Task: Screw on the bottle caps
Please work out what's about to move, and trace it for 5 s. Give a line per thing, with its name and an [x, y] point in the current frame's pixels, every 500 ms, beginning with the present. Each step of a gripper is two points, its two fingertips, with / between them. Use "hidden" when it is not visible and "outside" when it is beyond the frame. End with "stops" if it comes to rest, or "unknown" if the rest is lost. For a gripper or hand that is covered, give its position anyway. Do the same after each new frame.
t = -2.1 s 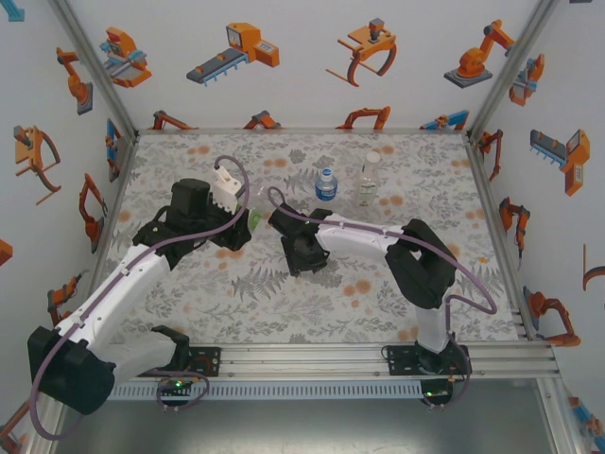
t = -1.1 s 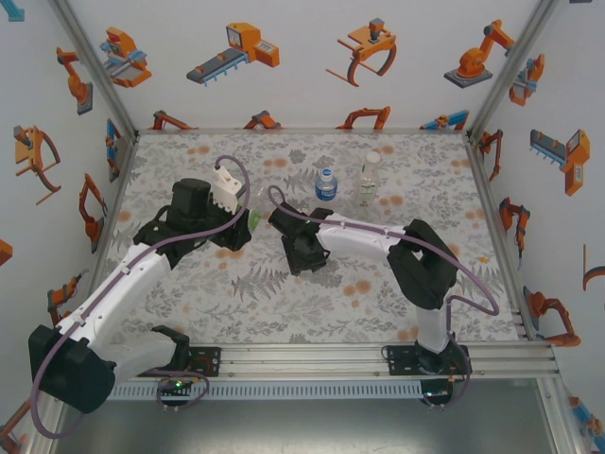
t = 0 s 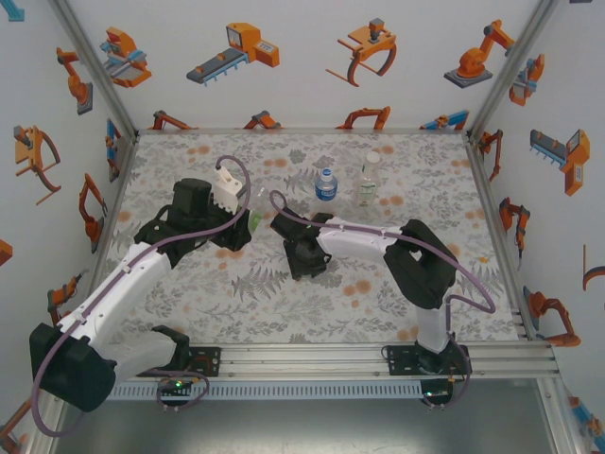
robot's right gripper: [295, 264]/[308, 261] [293, 260]/[306, 258] [293, 261]/[306, 258] [293, 261]/[305, 258] [292, 261]/[305, 259] [292, 261]/[304, 258] [294, 264]/[304, 262] [300, 258]/[308, 259] [319, 253]/[331, 255] [304, 258]/[319, 255] [305, 262]/[318, 259]

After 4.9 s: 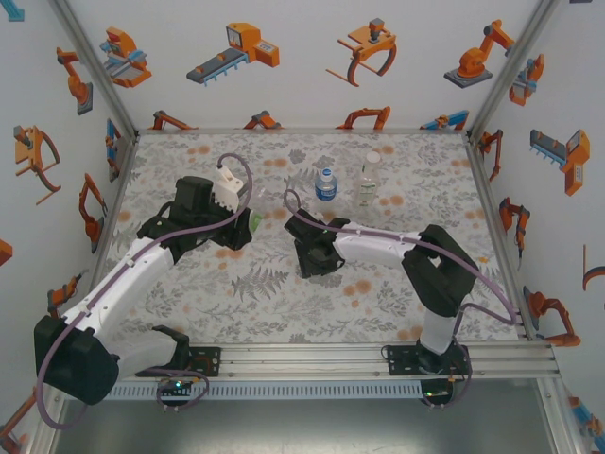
clear bottle with green label: [254, 215] [254, 215] [254, 215] [254, 215] [254, 215] [256, 219] [267, 238] [277, 258] [277, 264] [278, 270] [279, 271]
translucent white bottle cap: hidden hidden hidden hidden hidden hidden hidden [321, 244] [314, 253] [306, 263] [306, 265]
robot's left gripper: [240, 215]/[255, 222] [241, 215]/[255, 222] [241, 215]/[255, 222] [241, 215]/[255, 222] [240, 215]/[255, 222] [243, 216]/[257, 224] [260, 225]/[269, 238] [273, 250]/[276, 270] [276, 259]/[275, 281] stops
robot's right gripper: [304, 261]/[317, 259] [306, 261]/[318, 258] [306, 259]/[316, 257] [310, 252]/[321, 249] [315, 246]/[326, 243] [321, 242]/[332, 238] [322, 232]/[332, 224] [310, 244]/[315, 230] [303, 264]/[302, 249] [298, 267]/[297, 251] [298, 269]/[296, 253]

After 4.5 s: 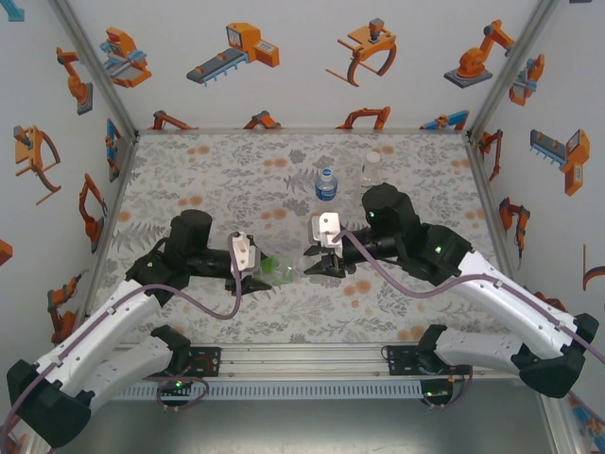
robot's right gripper: [298, 267]/[297, 251] [298, 269]/[296, 253] [298, 274]/[295, 259] [291, 257]/[296, 246] [297, 245]/[306, 247] [297, 239]/[307, 241] [292, 253]/[297, 241] [293, 268]/[292, 252] [292, 273]/[290, 258] [287, 264]/[290, 250] [288, 247]/[297, 243]

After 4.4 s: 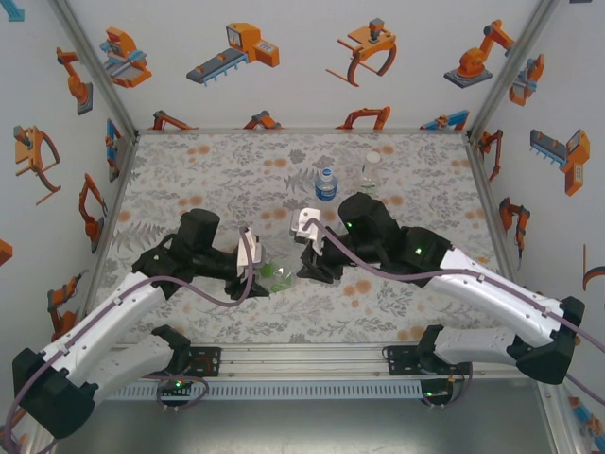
robot's right gripper: [288, 266]/[290, 252] [287, 250]/[295, 243] [293, 243]/[304, 245] [289, 231]/[308, 224] [303, 224]/[317, 220] [307, 232]/[320, 239] [304, 236]/[315, 242] [305, 232]/[314, 238] [303, 232]/[313, 235] [293, 246]/[300, 236] [293, 262]/[294, 247]

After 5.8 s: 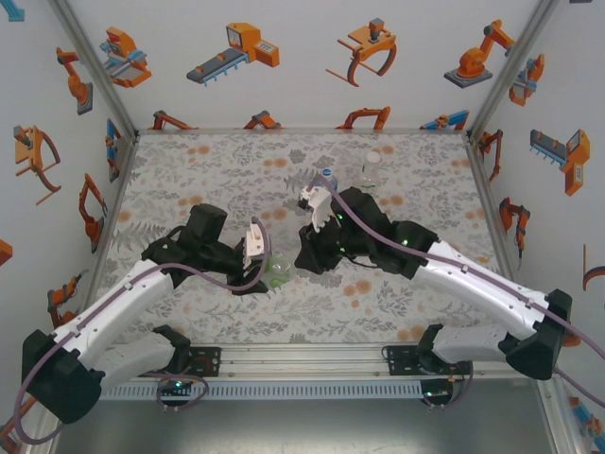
robot's right gripper: [289, 248]/[297, 240] [294, 236]/[308, 236] [297, 233]/[311, 220] [294, 260]/[296, 240] [293, 259]/[294, 243] [295, 239]/[303, 233] [299, 231]/[310, 234] [299, 257]/[305, 236] [293, 266]/[292, 248] [292, 257]/[294, 245] [298, 237]/[307, 238]

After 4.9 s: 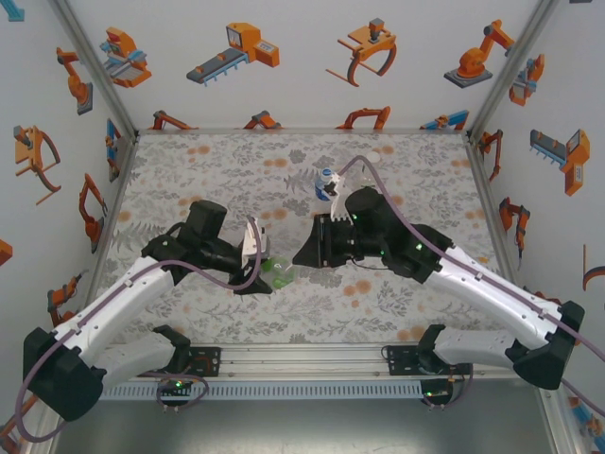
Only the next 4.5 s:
clear bottle with green label: [278, 271] [284, 249] [290, 227] [296, 204] [291, 196] stops
robot's left gripper: [280, 266]/[278, 283] [279, 263]/[278, 280] [277, 249]/[278, 284] [273, 246]/[277, 281] [272, 245]/[277, 279] [271, 244]/[277, 278] [263, 231]/[274, 263] [232, 202]/[258, 224] [205, 218]/[236, 229] [197, 215]/[228, 223]
robot's right gripper: [297, 239]/[305, 238] [300, 234]/[310, 237] [305, 209]/[316, 209] [289, 173]/[300, 170] [280, 167]/[290, 164] [275, 166]/[290, 160] [295, 158]/[314, 151] [369, 185]/[407, 180] [407, 221]/[441, 222] [413, 213]/[446, 217]

